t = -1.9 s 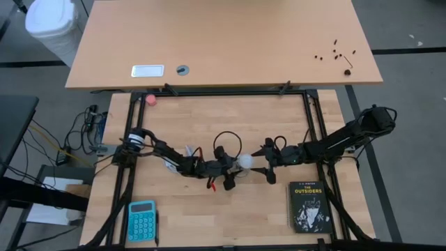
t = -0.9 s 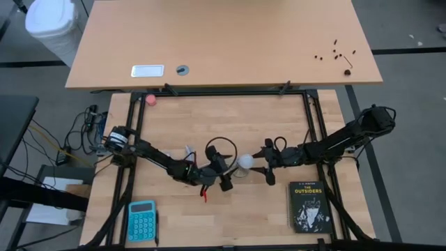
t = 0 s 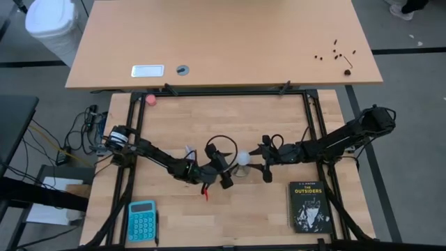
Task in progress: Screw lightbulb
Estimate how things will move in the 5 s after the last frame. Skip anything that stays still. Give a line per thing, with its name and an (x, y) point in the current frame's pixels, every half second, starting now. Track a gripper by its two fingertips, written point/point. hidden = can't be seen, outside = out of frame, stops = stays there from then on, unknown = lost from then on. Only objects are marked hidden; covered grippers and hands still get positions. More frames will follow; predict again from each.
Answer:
robot's left gripper: (232, 153)/(238, 164) (232, 154)/(237, 165) (233, 151)/(238, 162) (233, 151)/(238, 162) (233, 149)/(238, 160) (233, 151)/(238, 161) (232, 146)/(238, 156) (232, 147)/(238, 157) (232, 148)/(237, 159) (233, 144)/(239, 154) (232, 143)/(237, 153)

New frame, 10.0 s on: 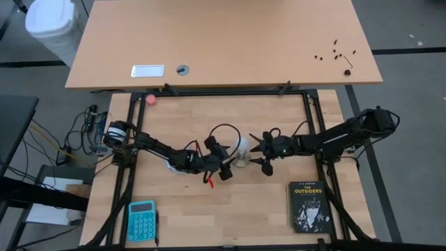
robot's left gripper: (230, 146)/(236, 157) (235, 149)/(239, 160) (237, 148)/(241, 159) (237, 150)/(241, 161) (236, 149)/(240, 160) (237, 147)/(241, 157) stops

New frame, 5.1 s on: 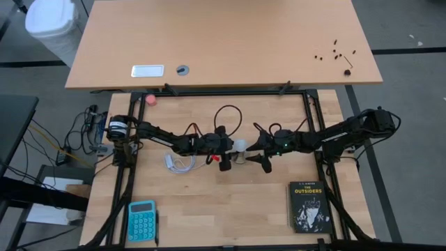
robot's right gripper: (246, 158)/(246, 150) (246, 158)/(246, 150) (249, 148)/(251, 141) (247, 144)/(250, 136) (248, 146)/(250, 138) (248, 147)/(250, 139) (249, 151)/(251, 143) (247, 153)/(248, 144) stops

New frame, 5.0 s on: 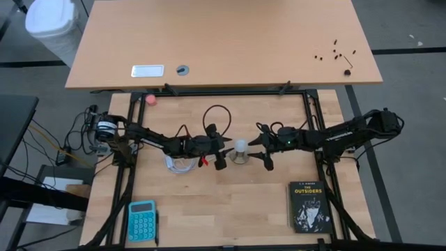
robot's left gripper: (232, 139)/(235, 148) (233, 139)/(235, 147) (233, 139)/(236, 147) (233, 139)/(236, 147) (233, 138)/(236, 146) (233, 138)/(236, 146) (234, 142)/(236, 150) (234, 140)/(237, 148) (234, 141)/(237, 149) (235, 146)/(237, 154) (232, 149)/(234, 157)

